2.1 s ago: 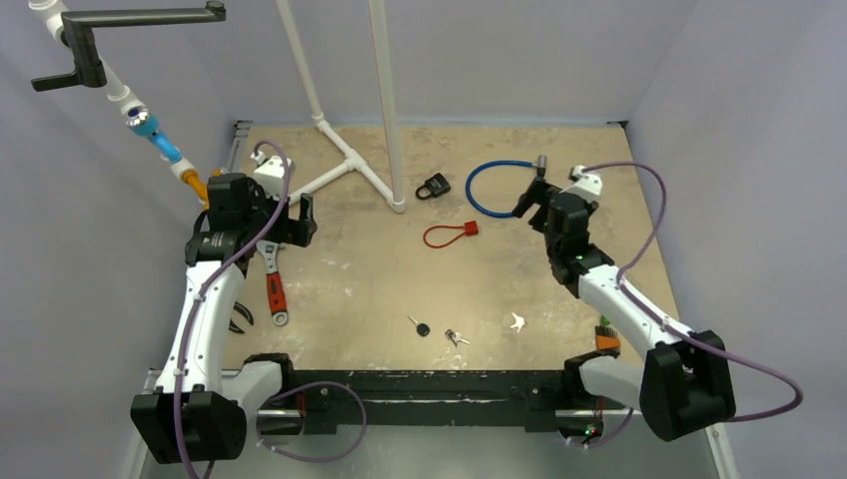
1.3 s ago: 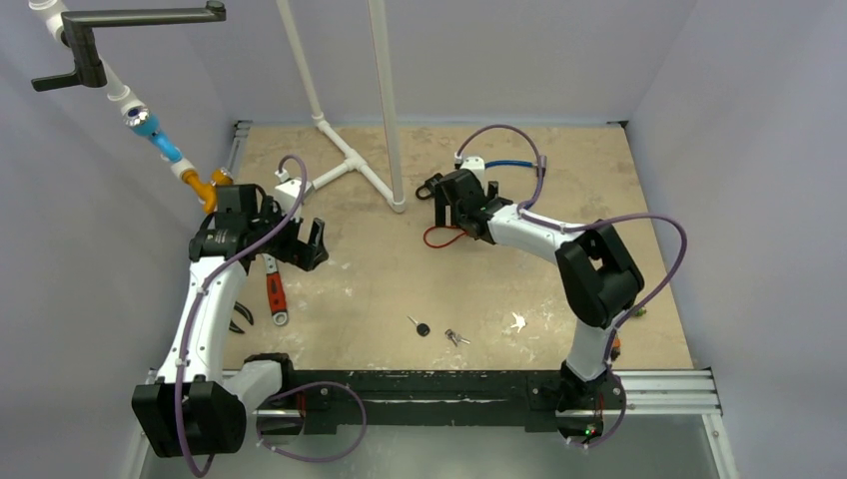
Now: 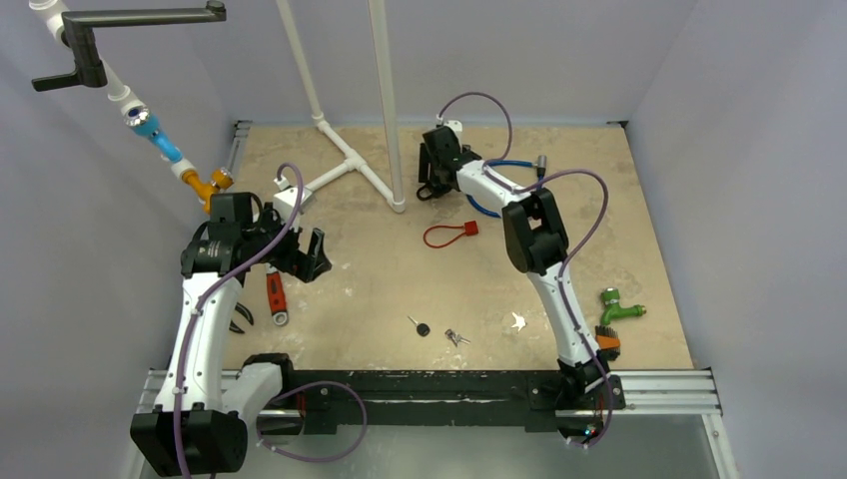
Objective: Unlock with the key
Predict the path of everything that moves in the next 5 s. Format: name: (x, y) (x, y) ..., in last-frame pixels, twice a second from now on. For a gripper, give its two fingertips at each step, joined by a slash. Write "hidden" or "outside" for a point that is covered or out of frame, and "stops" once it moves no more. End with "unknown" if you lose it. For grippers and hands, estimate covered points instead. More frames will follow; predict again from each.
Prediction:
black padlock: (433, 187) (440, 222) (418, 253) (409, 261) stops
red cable padlock: (450, 234) (444, 246) (430, 273) (426, 279) (426, 279) (426, 279) (426, 280) (423, 285) stops
blue cable lock: (504, 187) (504, 187) (504, 187) (504, 187) (504, 188) (500, 198) (476, 226) (470, 232) (465, 238) stops
robot's left gripper: (302, 247)/(331, 265) (301, 249)/(331, 268) (300, 251)/(330, 270) (301, 254)/(330, 274) (301, 255)/(330, 275) (301, 255)/(330, 274) (301, 256)/(330, 276) (302, 260)/(330, 280) (309, 267)/(334, 288) stops
robot's right gripper: (430, 174)/(454, 175) (448, 208)/(461, 209) (402, 241)/(422, 242) (476, 173)/(497, 180) (486, 195)/(503, 199) (483, 215)/(496, 219) (450, 250)/(462, 252) (452, 245)/(471, 249) (452, 327)/(475, 323) (499, 311)/(520, 317) (510, 313)/(527, 321)

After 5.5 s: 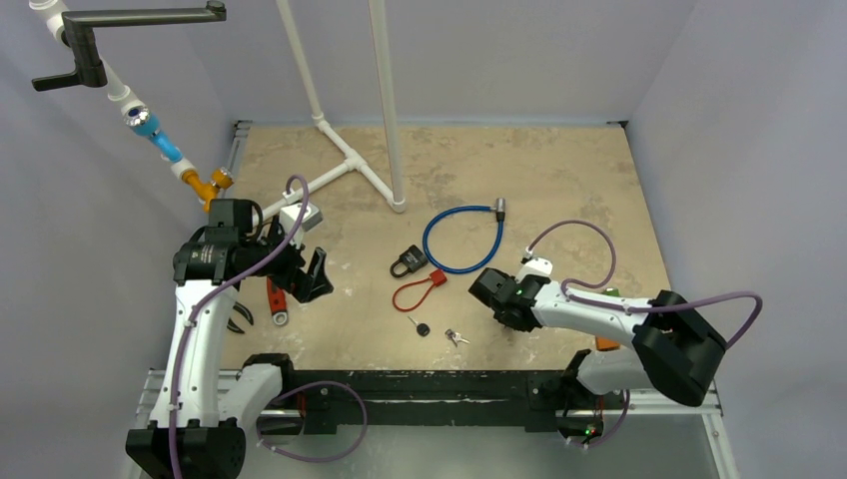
small silver keys: hidden hidden hidden (398, 291) (386, 301) (375, 309) (370, 305) (363, 310) (363, 311) (361, 314) (357, 318)
robot's left gripper: (308, 265)/(333, 288) (307, 265)/(332, 287) (331, 268)/(347, 300) (343, 278)/(347, 329) (345, 287)/(347, 322) (356, 274)/(349, 324) (357, 311)/(350, 343) (360, 301)/(356, 327) (360, 310)/(360, 316) (359, 312)/(359, 312) (355, 309)/(355, 309)
robot's right gripper: (508, 313)/(514, 316) (479, 304)/(479, 304) (437, 287)/(437, 287) (404, 287)/(404, 287) (378, 303)/(378, 303) (381, 308)/(381, 308) (372, 301)/(372, 301) (366, 307)/(366, 307) (364, 307)/(364, 307) (363, 309)/(363, 309) (381, 314)/(385, 296)

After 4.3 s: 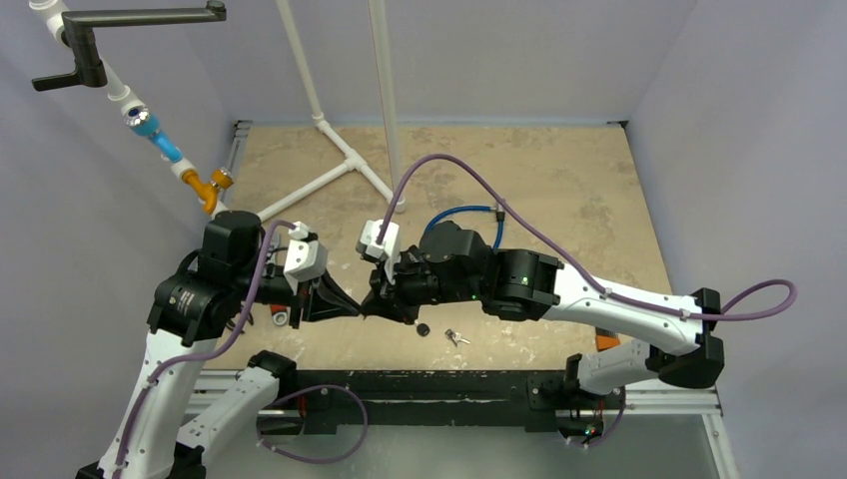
small silver keys: (363, 312) (358, 317) (354, 321) (349, 318) (353, 317) (360, 315) (359, 312) (360, 310) (362, 309) (371, 312) (386, 310)
robot's left gripper: (360, 311)/(360, 311) (356, 311)/(356, 311) (351, 311)/(351, 311) (338, 317)/(338, 317) (342, 314)/(342, 314) (349, 312)/(349, 312) (351, 309)/(351, 309) (352, 309)/(352, 309) (352, 305)/(352, 305) (355, 289)/(355, 312) (359, 272)/(358, 323)
robot's right gripper: (363, 309)/(363, 309) (373, 313)/(376, 304) (380, 319)/(386, 290) (383, 278)/(389, 258) (379, 292)/(382, 273) (370, 321)/(371, 297) (361, 317)/(364, 305) (361, 308)/(364, 294) (361, 303)/(361, 303) (371, 306)/(371, 306) (386, 307)/(386, 307)

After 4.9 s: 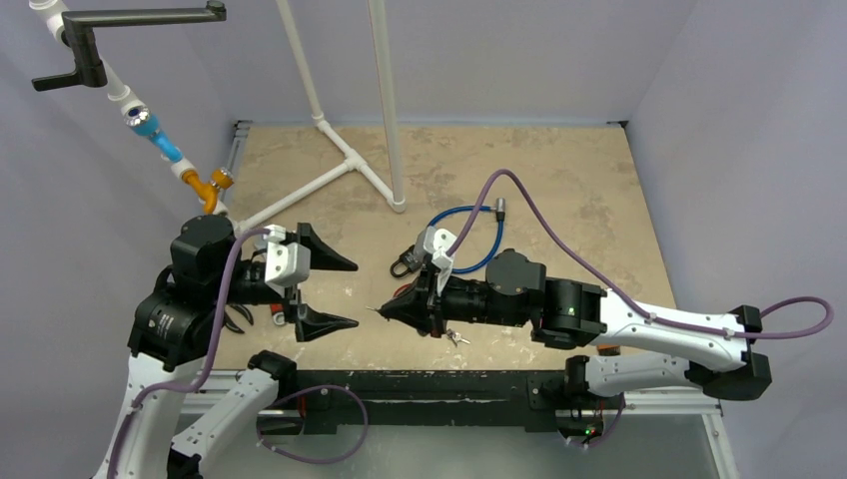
red cable padlock: (420, 290) (420, 290) (420, 290) (420, 290) (420, 290) (420, 289) (420, 287) (393, 285) (352, 297) (333, 308) (331, 309)
small silver keys: (377, 312) (445, 297) (489, 281) (512, 261) (506, 259) (505, 259) (504, 259) (496, 258) (472, 265) (444, 278) (430, 286)
robot's left gripper: (358, 272)/(358, 321) (392, 262)/(396, 300) (414, 267)/(423, 299) (422, 272)/(434, 301) (430, 265)/(441, 290) (435, 276)/(442, 292) (440, 278)/(444, 288) (426, 286)/(429, 296) (369, 291)/(366, 307) (350, 315)/(349, 329) (343, 322)/(343, 333)
robot's right gripper: (383, 310)/(383, 310) (449, 291)/(449, 291) (491, 275)/(491, 275) (514, 256)/(514, 256) (506, 253)/(506, 253) (506, 253)/(506, 253) (504, 252)/(504, 252) (505, 251)/(505, 251) (467, 261)/(467, 261) (444, 274)/(444, 274) (432, 282)/(432, 282)

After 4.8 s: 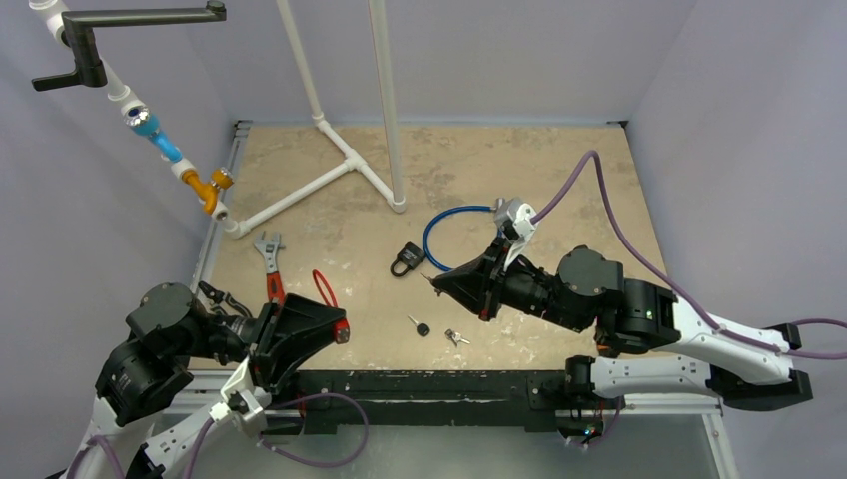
red cable padlock: (332, 308) (330, 310) (323, 279) (315, 256) (309, 249) (307, 244) stops
small silver keys: (434, 284) (422, 290) (407, 291) (390, 287) (370, 276) (361, 270) (355, 268) stops
robot's left gripper: (345, 319)/(345, 332) (340, 325)/(341, 334) (351, 293)/(349, 305) (339, 255)/(339, 268) (336, 252)/(337, 263) (335, 247)/(336, 257) stops
robot's right gripper: (436, 280)/(436, 280) (426, 285)/(426, 285) (415, 288)/(415, 288) (391, 283)/(391, 283) (373, 265)/(373, 265) (361, 268)/(361, 268) (357, 262)/(357, 262) stops

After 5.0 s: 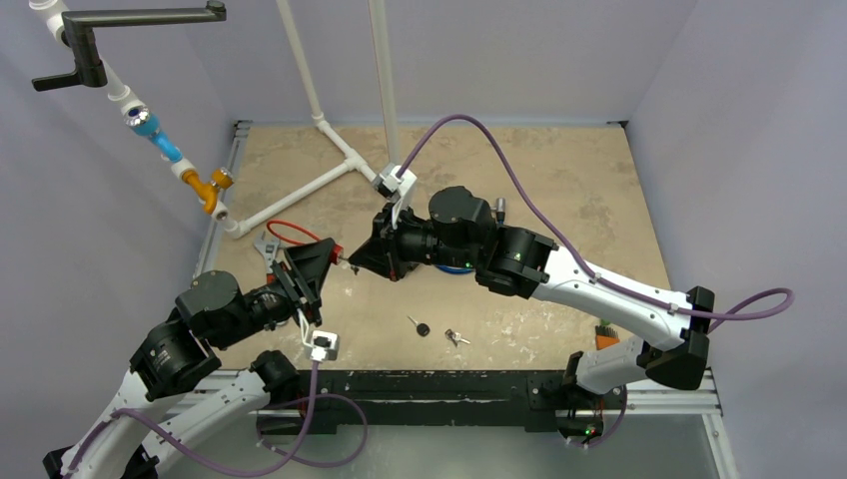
robot's right gripper: (353, 258)/(353, 258) (351, 260)/(351, 260) (350, 259)/(350, 259) (350, 255)/(350, 255) (348, 253)/(348, 253) (344, 250)/(344, 250) (340, 251)/(340, 251) (341, 254)/(341, 254) (337, 258)/(337, 258) (339, 262)/(360, 240) (337, 264)/(349, 249)

